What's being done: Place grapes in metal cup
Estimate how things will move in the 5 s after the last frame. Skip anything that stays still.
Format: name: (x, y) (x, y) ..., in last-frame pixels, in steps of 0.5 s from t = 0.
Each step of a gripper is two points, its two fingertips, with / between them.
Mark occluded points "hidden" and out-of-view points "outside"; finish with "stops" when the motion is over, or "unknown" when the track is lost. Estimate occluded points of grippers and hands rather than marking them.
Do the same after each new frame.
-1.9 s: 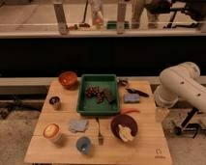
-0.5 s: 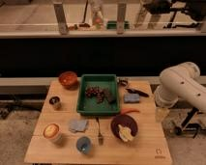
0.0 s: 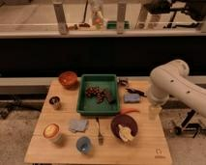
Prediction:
robot's right gripper: (148, 116)/(141, 94) (140, 113)/(133, 92) (127, 108)/(120, 88) (116, 102)/(108, 83) (111, 99)/(102, 81) (108, 98)/(99, 81) (106, 98)/(97, 81) (104, 98)/(95, 81) (102, 98)/(94, 82) stops

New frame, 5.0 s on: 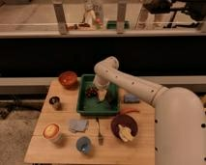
robot's right gripper: (101, 99)/(94, 82) (100, 99)/(93, 82) (100, 98)/(93, 82) (99, 98)/(93, 82) (99, 98)/(94, 82) (99, 98)/(94, 83) (98, 99)/(93, 83) (98, 99)/(93, 84) (97, 100)/(93, 84) (97, 100)/(92, 85) (95, 98)/(92, 88)

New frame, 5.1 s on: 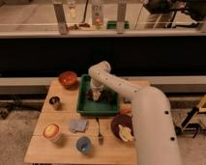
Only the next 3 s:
bunch of dark red grapes: (97, 95) (96, 95) (96, 94) (95, 93) (94, 92) (95, 92) (96, 94)
robot's right gripper: (95, 98)/(92, 88) (94, 94)/(93, 92) (93, 90)/(93, 89) (93, 89)/(92, 86) (93, 90)/(91, 81) (93, 90)/(90, 79) (92, 87)/(91, 81)

